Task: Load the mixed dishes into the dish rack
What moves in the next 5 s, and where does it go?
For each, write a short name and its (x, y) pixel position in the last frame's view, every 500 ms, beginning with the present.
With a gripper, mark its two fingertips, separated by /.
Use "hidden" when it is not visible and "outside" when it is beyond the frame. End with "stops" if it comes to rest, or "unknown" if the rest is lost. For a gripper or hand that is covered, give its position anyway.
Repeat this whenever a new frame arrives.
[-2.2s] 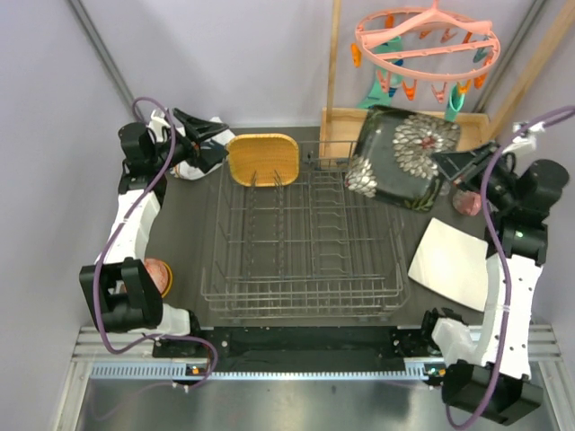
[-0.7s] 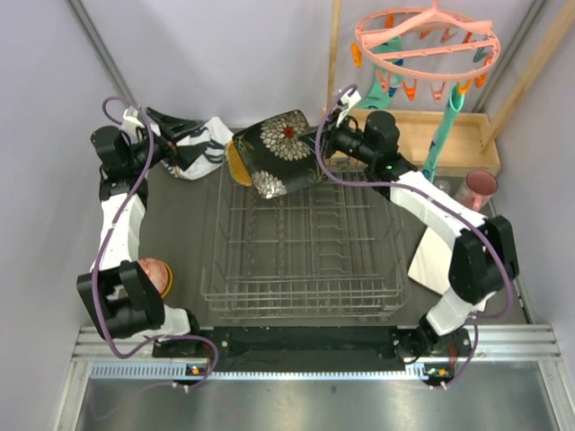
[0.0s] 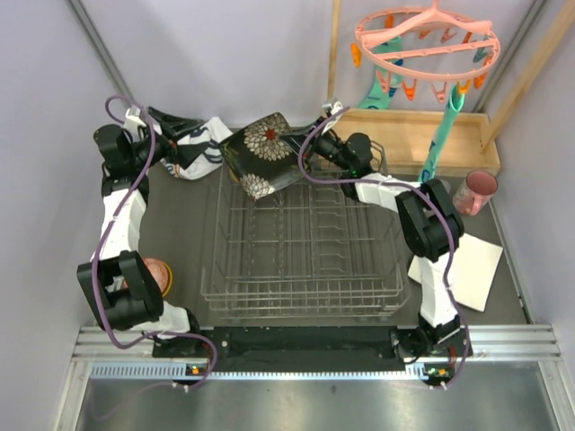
black floral square plate: (264, 155) (264, 157) (264, 155) (262, 156) (261, 157) (258, 156) (256, 153) (255, 162) (254, 171) (258, 176) (260, 181)
robot's right gripper: (279, 134)/(280, 133) (278, 136)/(279, 135) (280, 133)/(281, 132) (278, 132)/(279, 131) (275, 136)/(276, 134) (272, 131)/(273, 130) (269, 132)/(270, 130) (263, 143)/(264, 141) (268, 154)/(269, 152) (275, 162)/(276, 160) (275, 168)/(275, 167)

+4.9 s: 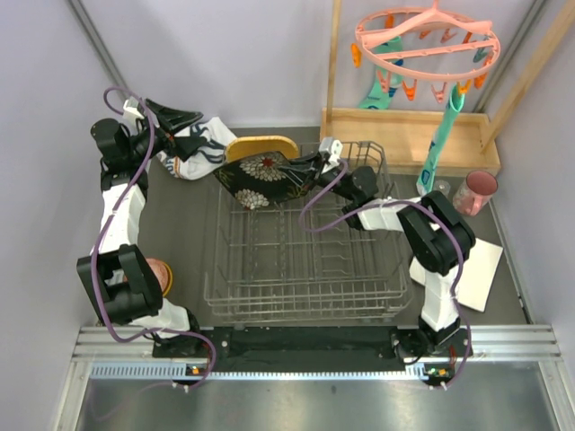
black floral square plate: (261, 180) (259, 185) (258, 191) (257, 197) (256, 202) (255, 206) stops
robot's left gripper: (205, 136)/(201, 114) (205, 137)/(201, 114) (205, 137)/(201, 115) (205, 139)/(201, 116) (205, 139)/(201, 116) (205, 139)/(201, 117) (205, 141)/(201, 118) (205, 144)/(201, 122) (206, 146)/(202, 124) (206, 149)/(203, 127) (208, 153)/(204, 131)
robot's right gripper: (276, 166)/(277, 164) (272, 171)/(273, 169) (271, 174)/(272, 172) (270, 186)/(272, 182) (271, 201)/(272, 193) (276, 210)/(277, 196) (287, 193)/(286, 177) (302, 173)/(307, 145) (311, 174)/(320, 146) (331, 154)/(356, 140) (389, 187)/(414, 199)

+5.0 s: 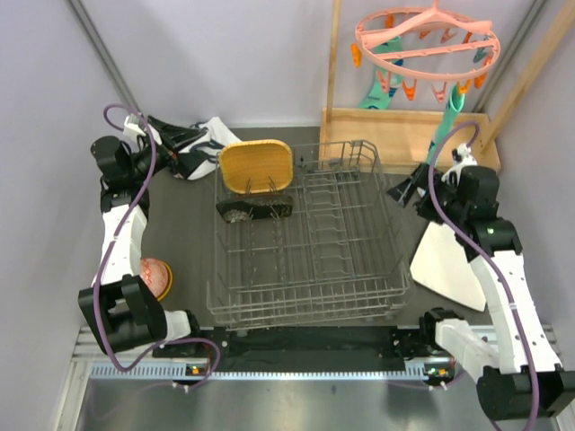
black floral square plate: (254, 207) (254, 207) (254, 207) (254, 207) (250, 208) (246, 203) (243, 199) stops
wire dish rack: (308, 238) (308, 238) (308, 238) (308, 238) (302, 239) (294, 235) (290, 232) stops
robot's left gripper: (208, 153)/(204, 131) (207, 173)/(210, 150) (197, 190)/(214, 170) (211, 205)/(231, 194) (215, 198)/(217, 198) (215, 194)/(216, 194) (212, 189)/(216, 188) (193, 182)/(219, 171) (164, 186)/(193, 171) (165, 189)/(194, 174) (171, 190)/(199, 175)
robot's right gripper: (389, 191)/(414, 203) (386, 218)/(413, 230) (371, 222)/(397, 226) (372, 222)/(393, 225) (385, 223)/(387, 223) (379, 224)/(383, 224) (375, 224)/(379, 224) (360, 218)/(381, 220) (371, 203)/(397, 208) (433, 215)/(458, 234) (423, 222)/(449, 238)

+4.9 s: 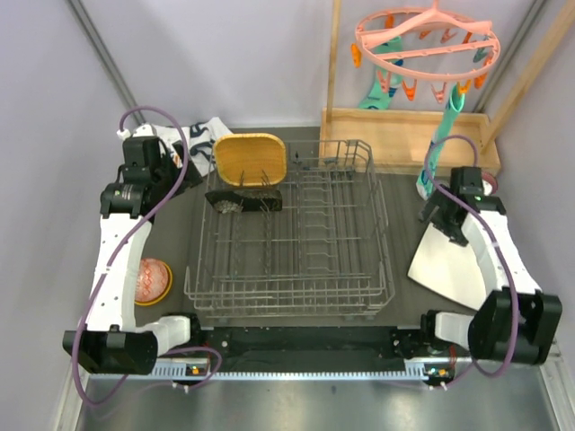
robot's right gripper: (425, 223)/(450, 239) (418, 227)/(444, 240) (423, 223)/(448, 233) (427, 217)/(451, 224) (429, 217)/(451, 220) (418, 217)/(443, 220) (395, 202)/(424, 211) (458, 227)/(477, 253) (471, 254)/(482, 284) (482, 263)/(494, 293) (479, 267)/(490, 297)

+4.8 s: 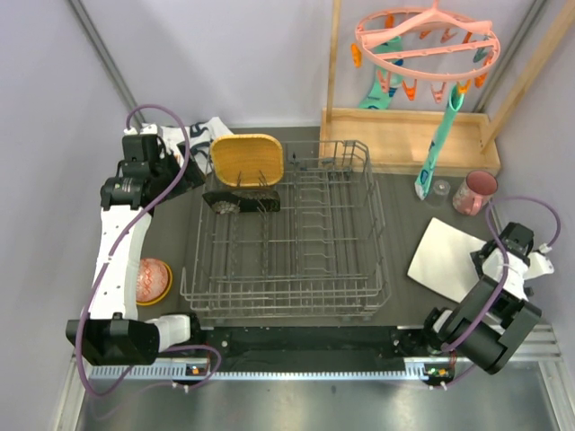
white square plate: (456, 263) (452, 259) (444, 251) (432, 244) (420, 237) (411, 231) (411, 231) (409, 230) (405, 225) (399, 222) (396, 220)
robot's right gripper: (480, 269)/(491, 299) (474, 261)/(487, 290) (464, 248)/(478, 275) (447, 239)/(462, 264) (429, 234)/(444, 257) (424, 235)/(441, 259) (432, 234)/(446, 258) (429, 229)/(442, 251) (423, 224)/(434, 244) (417, 224)/(425, 241) (413, 225)/(421, 241)

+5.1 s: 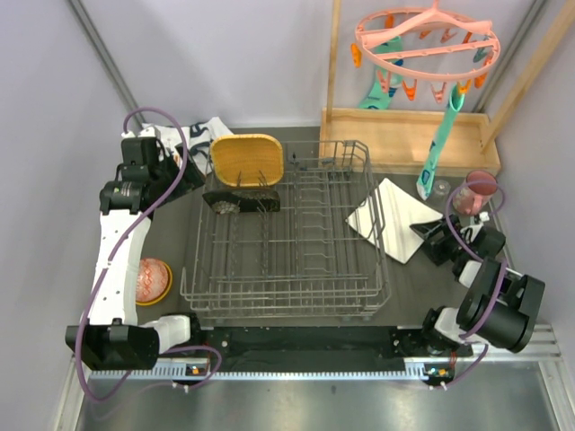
white square plate: (394, 220) (392, 219) (391, 218) (387, 214) (385, 213) (385, 213) (384, 213) (383, 213) (380, 213) (376, 212) (374, 211)
robot's right gripper: (412, 225)/(419, 242) (411, 223)/(417, 238) (407, 225)/(414, 241) (405, 221)/(412, 235) (404, 227)/(408, 236) (416, 221)/(427, 238) (421, 205)/(432, 223) (415, 199)/(423, 215) (412, 201)/(416, 214) (409, 212)/(410, 215) (409, 213)/(409, 213)

